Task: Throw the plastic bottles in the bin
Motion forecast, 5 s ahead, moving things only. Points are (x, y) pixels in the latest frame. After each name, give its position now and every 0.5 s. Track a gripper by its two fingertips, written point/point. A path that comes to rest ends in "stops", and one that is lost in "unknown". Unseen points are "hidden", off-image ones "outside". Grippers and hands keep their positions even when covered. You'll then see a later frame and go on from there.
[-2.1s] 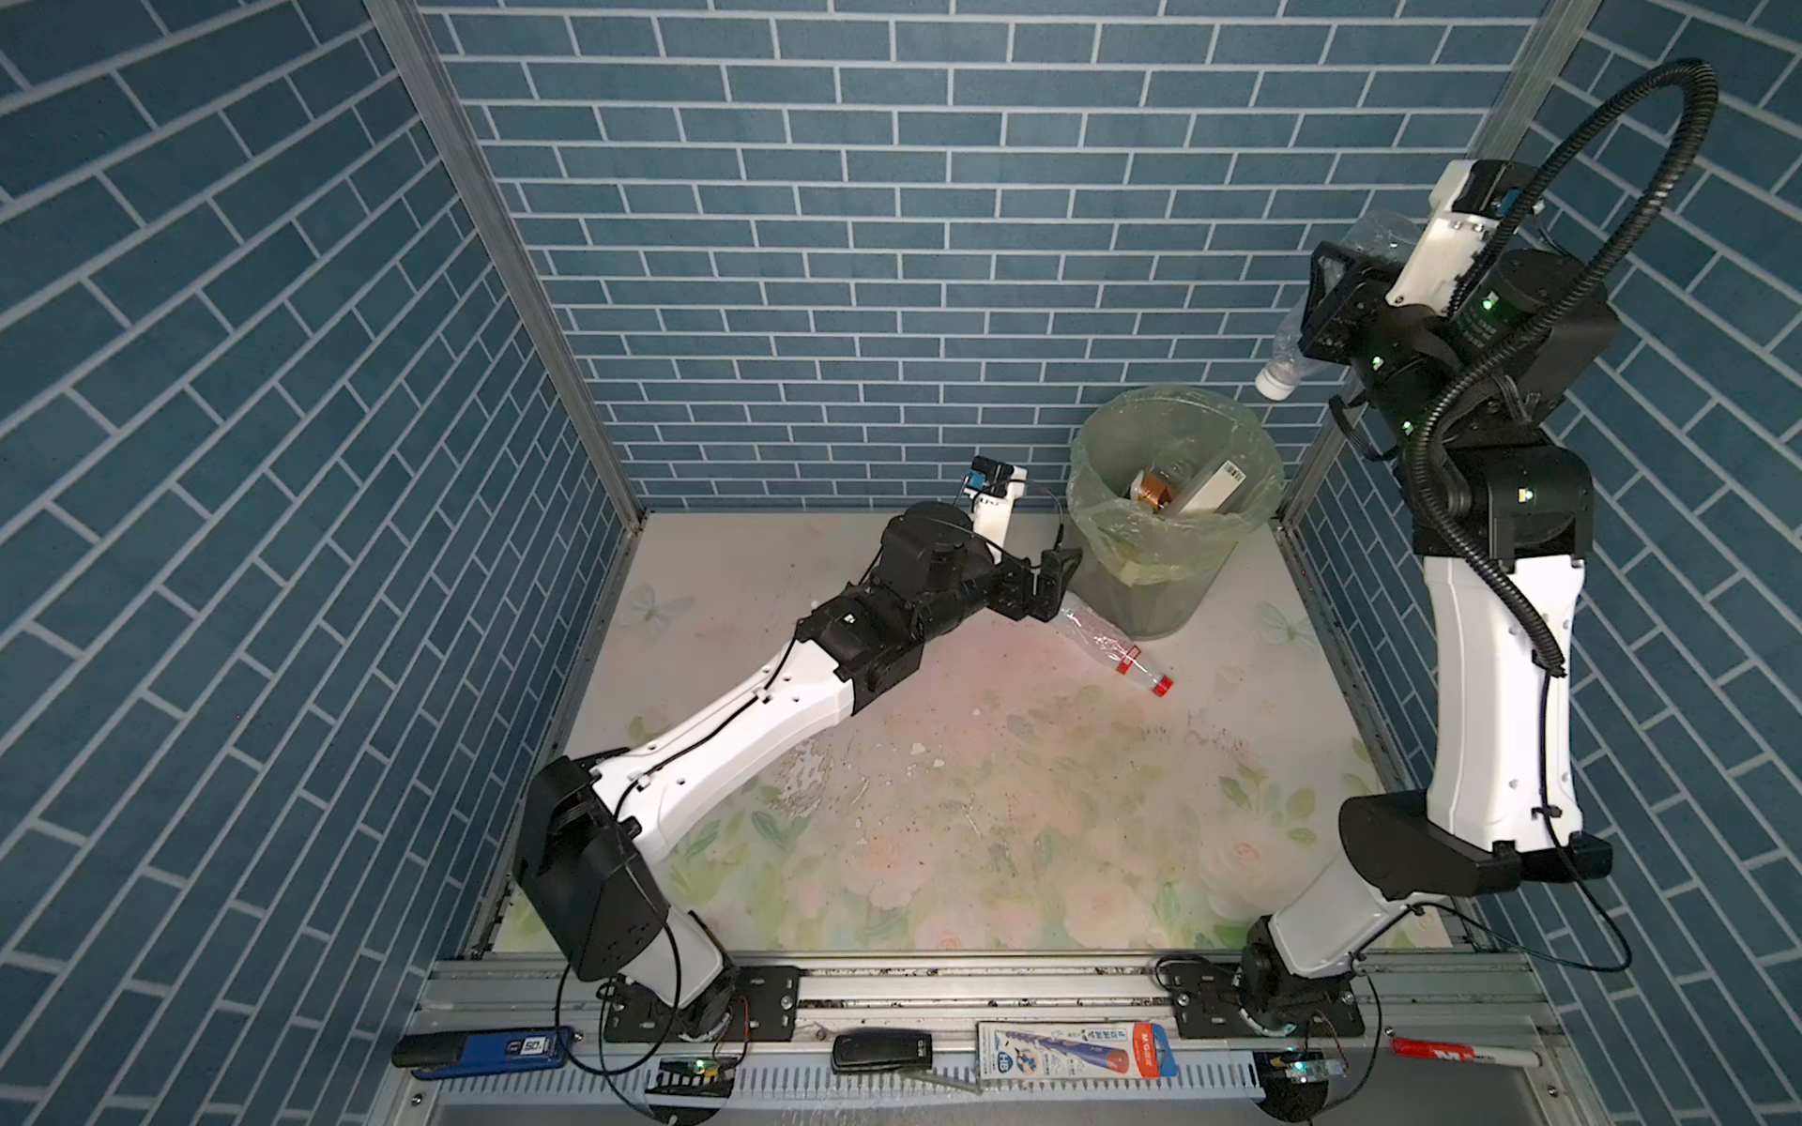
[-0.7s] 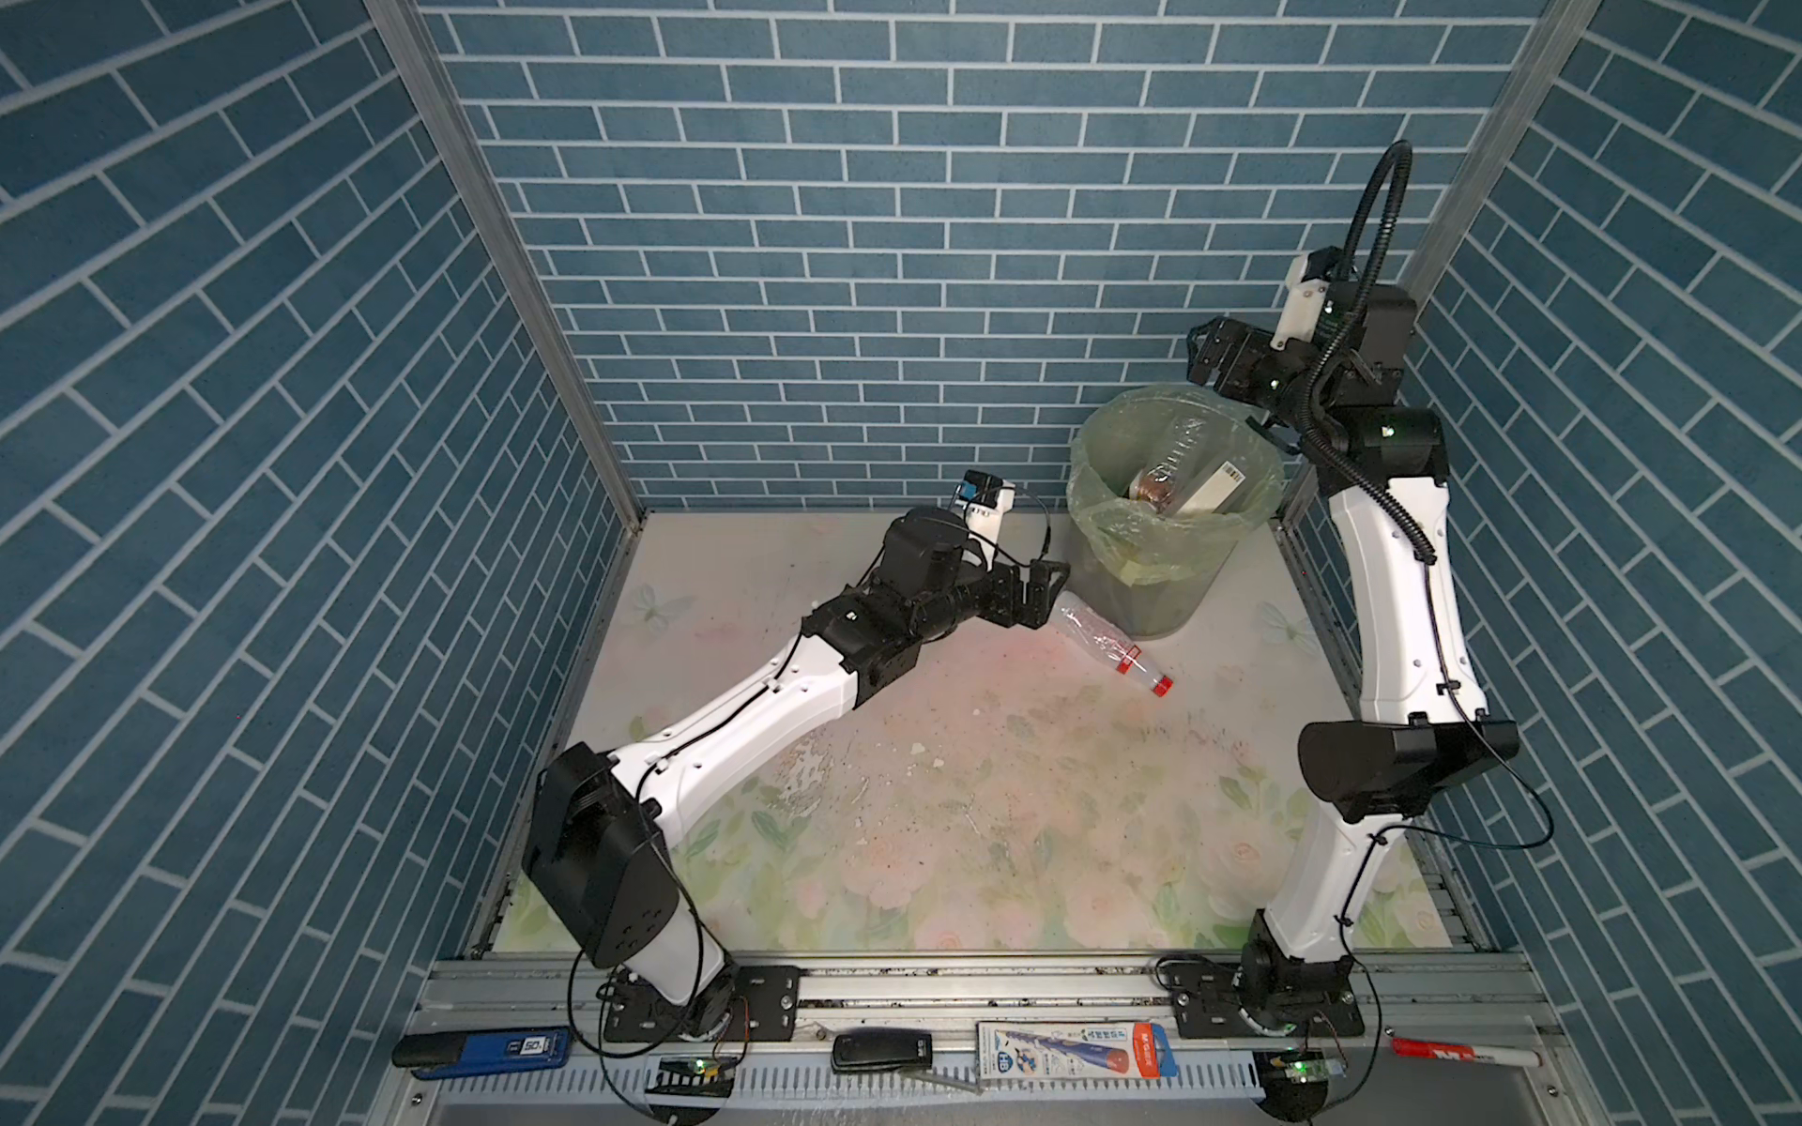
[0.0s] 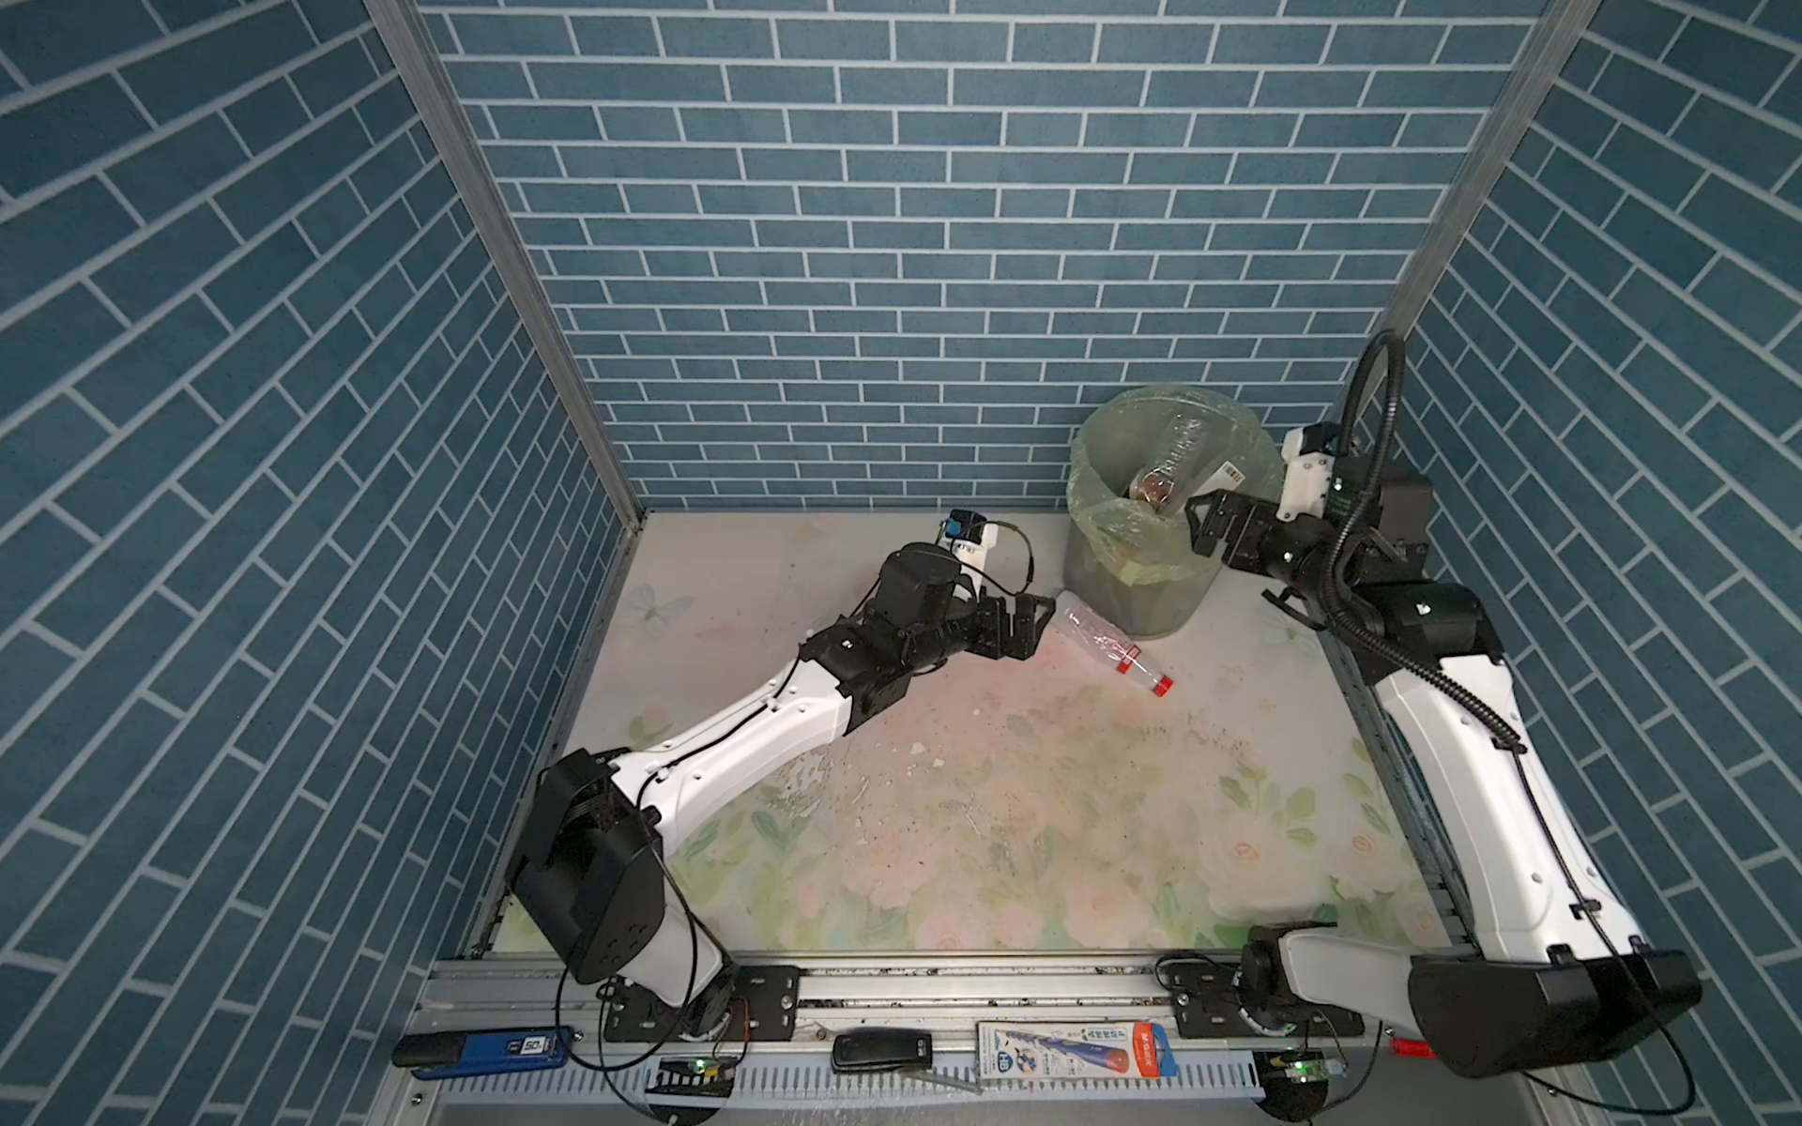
clear bottle with red cap: (1109, 642) (1109, 642) (1107, 641) (1097, 635) (1080, 624) (1062, 611) (1060, 612) (1049, 620) stops
robot's left gripper: (989, 592)/(1053, 606) (974, 617)/(1033, 615) (974, 625)/(1032, 622) (981, 622)/(1037, 617) (971, 616)/(1026, 608) (955, 609)/(1009, 597) (935, 627)/(988, 612) (944, 608)/(995, 591) (993, 631)/(1046, 626) (1018, 658)/(1067, 660) (1031, 659)/(1054, 661)
robot's right gripper: (1188, 505)/(1262, 521) (1135, 676)/(1199, 696) (1119, 670)/(1177, 691) (1110, 667)/(1167, 685) (1068, 672)/(1123, 683) (1060, 663)/(1117, 672) (1029, 664)/(1083, 670) (1028, 643)/(1086, 645) (1108, 667)/(1169, 680) (1124, 667)/(1185, 684) (1125, 664)/(1183, 683)

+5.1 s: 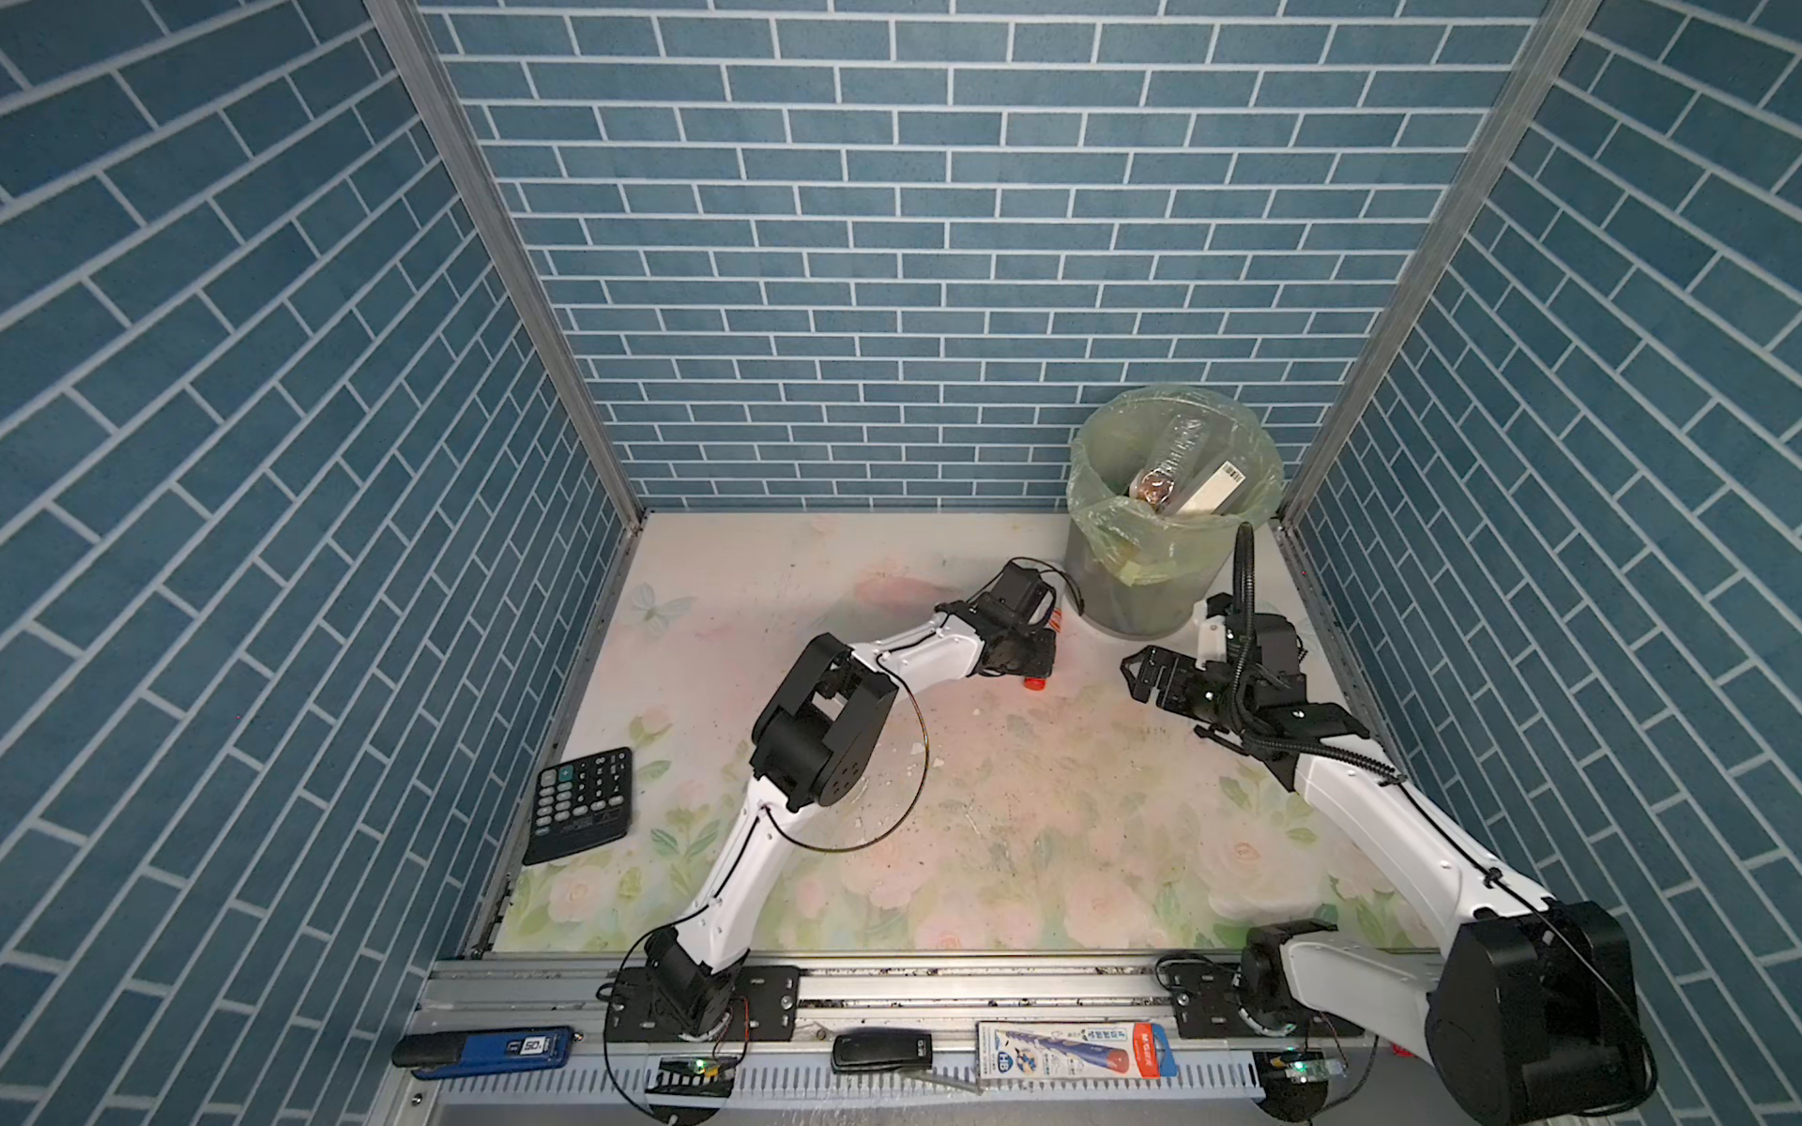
clear bottle with red cap: (1045, 628) (1041, 639) (1019, 650) (1029, 649) (1037, 650) (1044, 647) (1062, 648) (1094, 590) (1159, 455) (1245, 329) (1219, 341)
robot's left gripper: (1033, 658)/(1052, 660) (1025, 671)/(1042, 673) (1008, 687)/(1023, 687) (1013, 682)/(1027, 683) (1022, 688)/(1037, 688) (1033, 685)/(1054, 687) (1014, 687)/(1065, 694) (1007, 601)/(1065, 624) (1032, 534)/(1092, 557) (1026, 511)/(1086, 530) (1006, 515)/(1064, 529)
robot's right gripper: (1125, 665)/(1183, 683) (1118, 666)/(1174, 686) (1088, 652)/(1133, 681) (1033, 601)/(1068, 629) (1018, 597)/(1043, 619) (1034, 599)/(1049, 612) (1049, 603)/(1064, 613) (1067, 565)/(1087, 570) (1146, 384)/(1171, 385) (1266, 252)/(1294, 258) (1172, 296)/(1220, 308)

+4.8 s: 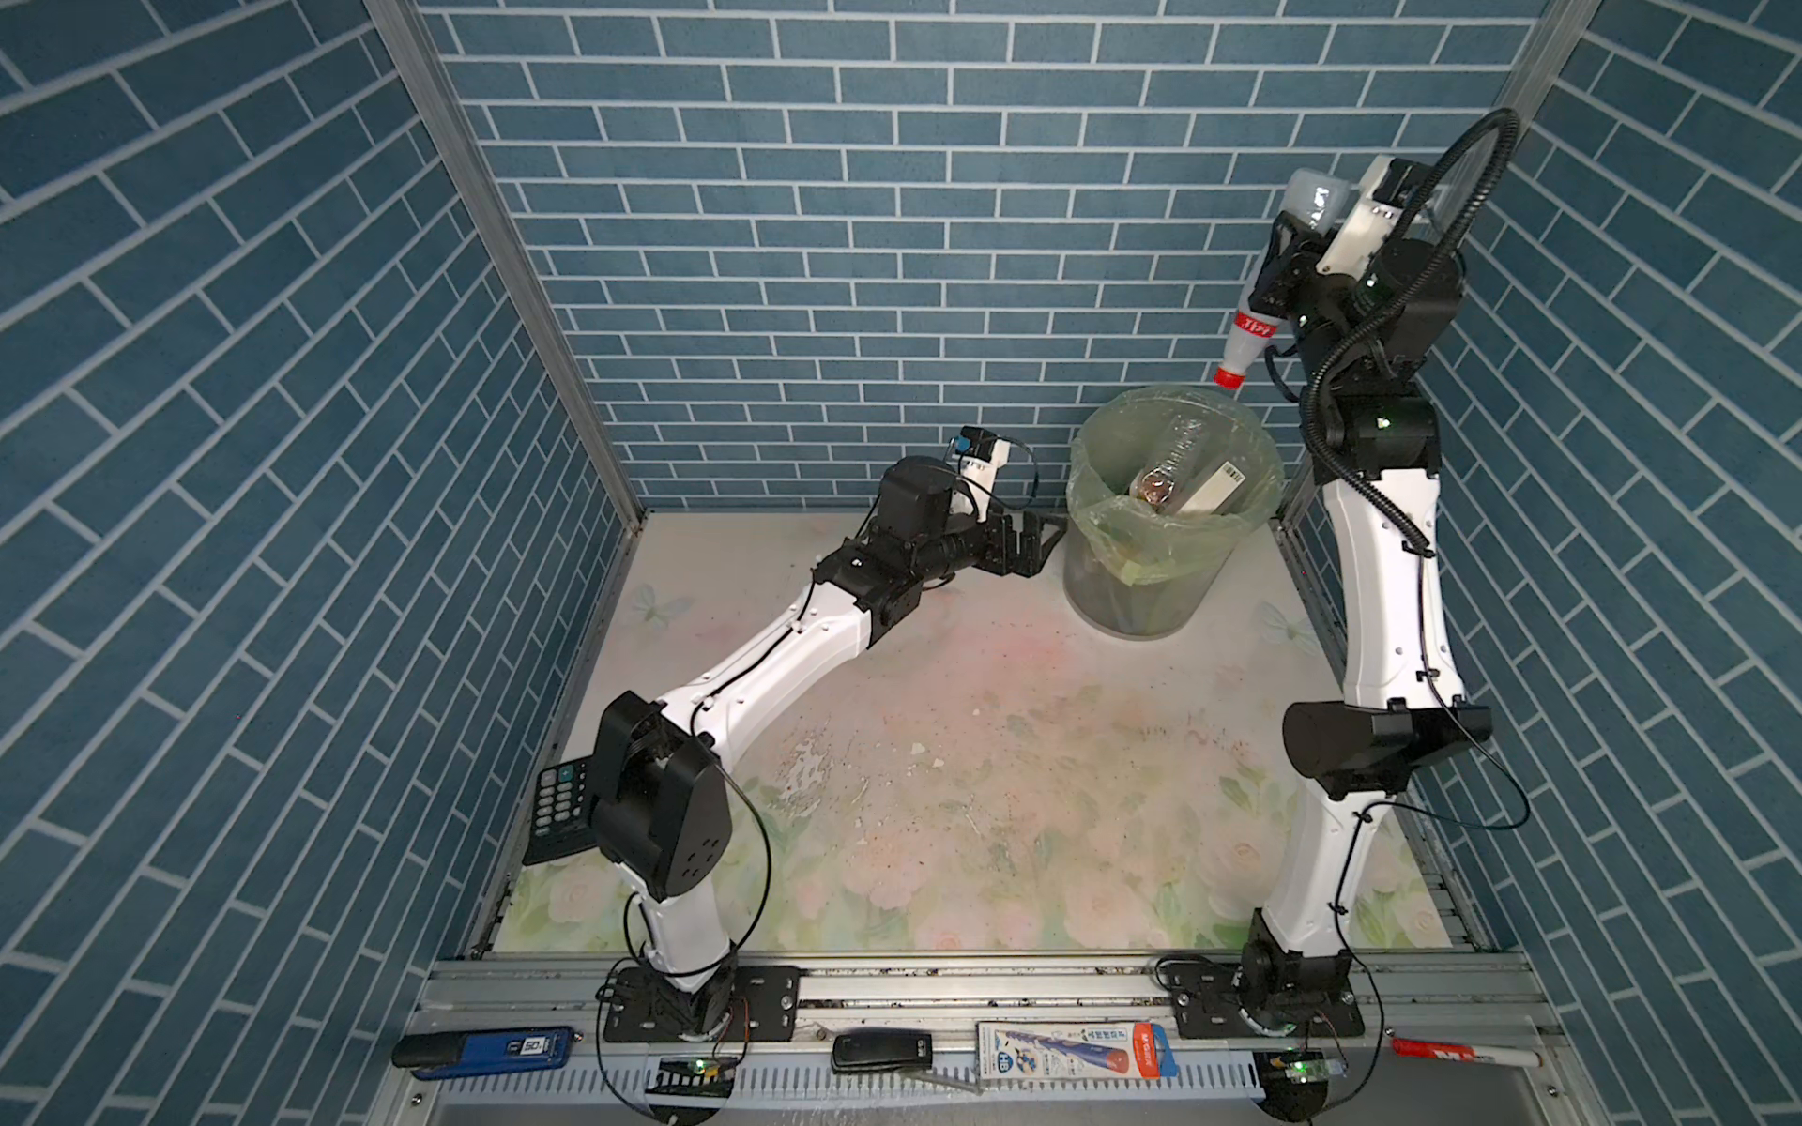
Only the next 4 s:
clear bottle with red cap: (1275, 273) (1135, 442) stops
robot's left gripper: (1007, 510)/(1066, 525) (1006, 524)/(1063, 536) (1003, 533)/(1060, 545) (893, 515)/(957, 526) (728, 588)/(802, 583) (693, 652)/(764, 652) (700, 659)/(768, 658) stops
robot's right gripper: (1273, 219)/(1301, 226) (1106, 362)/(1161, 373) (1152, 309)/(1222, 323) (1216, 410)/(1295, 426) (1242, 585)/(1324, 606) (1227, 667)/(1301, 694) (1234, 668)/(1308, 689) (1224, 658)/(1299, 678) (1208, 663)/(1280, 674)

